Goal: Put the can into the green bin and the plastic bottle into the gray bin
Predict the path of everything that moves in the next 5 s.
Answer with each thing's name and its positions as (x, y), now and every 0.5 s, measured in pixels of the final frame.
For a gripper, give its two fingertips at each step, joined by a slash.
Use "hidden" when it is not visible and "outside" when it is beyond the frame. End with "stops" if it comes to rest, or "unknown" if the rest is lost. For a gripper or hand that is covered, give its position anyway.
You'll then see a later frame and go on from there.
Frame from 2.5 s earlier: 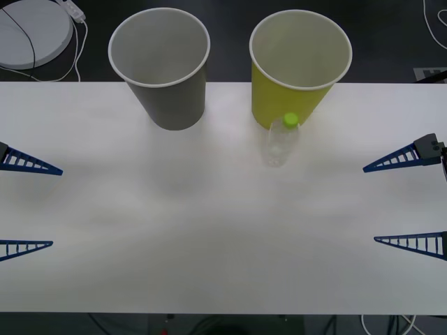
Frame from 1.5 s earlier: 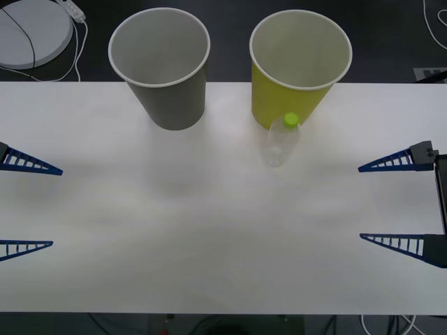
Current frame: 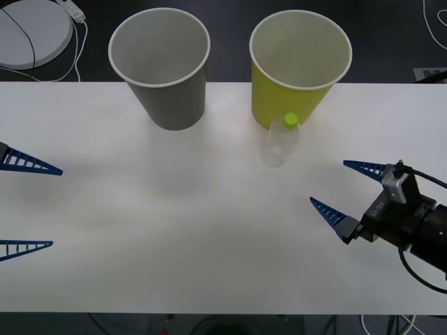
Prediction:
robot's right gripper: (314, 200)/(344, 165) (288, 190)/(322, 161) (281, 175)/(315, 150) (269, 166)/(304, 143) (264, 154)/(298, 132) (261, 145)/(295, 123) (260, 142)/(295, 120) (260, 141)/(289, 123) (271, 134)/(275, 131) (273, 135)/(277, 133) (280, 141)/(284, 139)

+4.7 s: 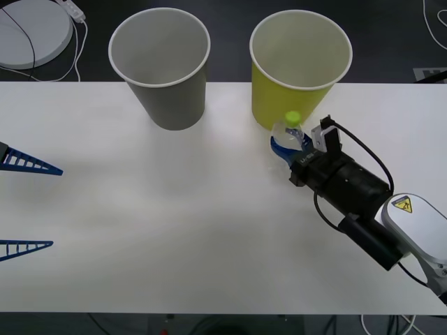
clear plastic bottle with green cap: (286, 141) (291, 147) (295, 150) (301, 152) (309, 153) (326, 141) (337, 116) (347, 91) (331, 62) (312, 34) (292, 17)
robot's right gripper: (275, 137)/(279, 135) (282, 142)/(286, 139) (286, 143)/(290, 140) (291, 144)/(295, 141) (295, 146)/(299, 143) (314, 132)/(317, 129) (334, 108)/(337, 105) (328, 81)/(331, 78) (312, 56)/(315, 54) (292, 19)/(295, 16) outside

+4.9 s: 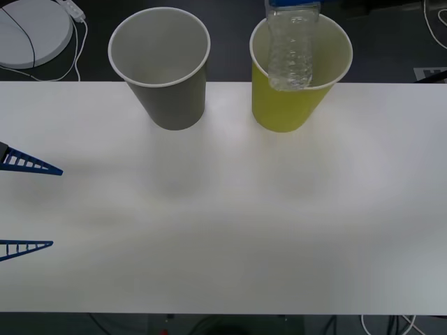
clear plastic bottle with green cap: (292, 17) (288, 20) (259, 20) (227, 18) (200, 17) (183, 19) (173, 21) (167, 22) (168, 46) (169, 76) (168, 83)

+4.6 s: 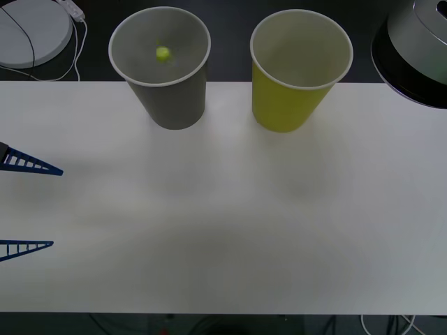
robot's right gripper: outside outside outside (178, 13)/outside (227, 34)/(245, 2) (268, 56)/(277, 13) (303, 90)/(311, 38) (332, 127)/(341, 70) (355, 160)/(364, 102) (364, 175)/(372, 117) (366, 192)/(370, 133)

